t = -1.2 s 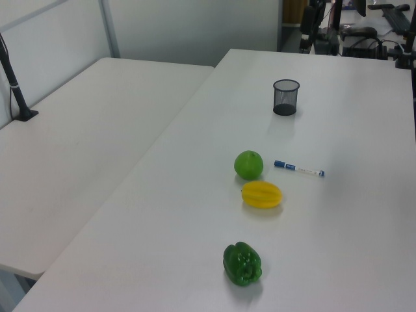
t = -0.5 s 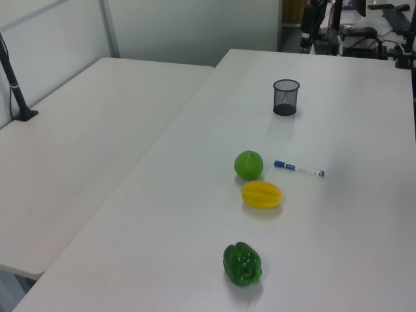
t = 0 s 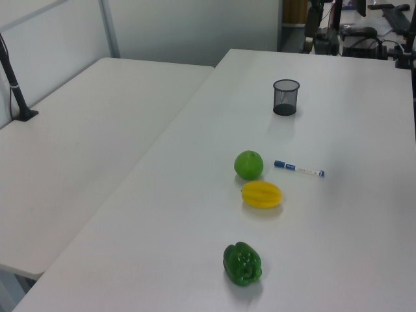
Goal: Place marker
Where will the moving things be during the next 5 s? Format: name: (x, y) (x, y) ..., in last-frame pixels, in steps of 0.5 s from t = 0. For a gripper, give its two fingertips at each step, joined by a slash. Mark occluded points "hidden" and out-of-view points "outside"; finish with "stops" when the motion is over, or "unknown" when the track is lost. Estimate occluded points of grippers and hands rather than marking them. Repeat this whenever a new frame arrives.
blue and white marker: (299, 169) (299, 169) (299, 169) (299, 169) (299, 169) (299, 169) (300, 168) (300, 165) (301, 135) (311, 92) (314, 65)
gripper: (310, 42)/(306, 50) (312, 56)/(313, 65) (308, 89)/(306, 102) (299, 118)/(292, 132) (291, 140)/(283, 156) (289, 154)/(282, 169) (285, 162)/(284, 166) (285, 162)/(284, 165) (285, 135)/(283, 138) (294, 85)/(292, 87) (302, 63)/(301, 64)

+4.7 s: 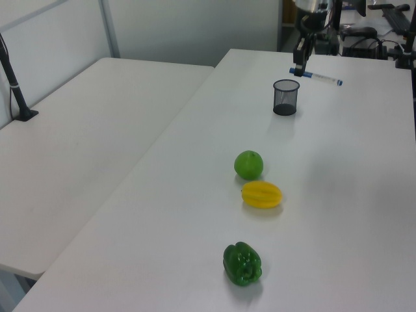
blue and white marker: (316, 77) (313, 60) (302, 49) (287, 56) (284, 68) (285, 76) (282, 79) (287, 92) stops
gripper: (299, 74)/(297, 76) (304, 56)/(303, 58) (290, 41)/(288, 43) (274, 44)/(272, 46) (276, 59)/(274, 60) (277, 66)/(275, 68) (274, 69)/(272, 71) (277, 66)/(269, 73) (279, 62)/(266, 72) (290, 50)/(280, 56) (319, 30)/(306, 33)

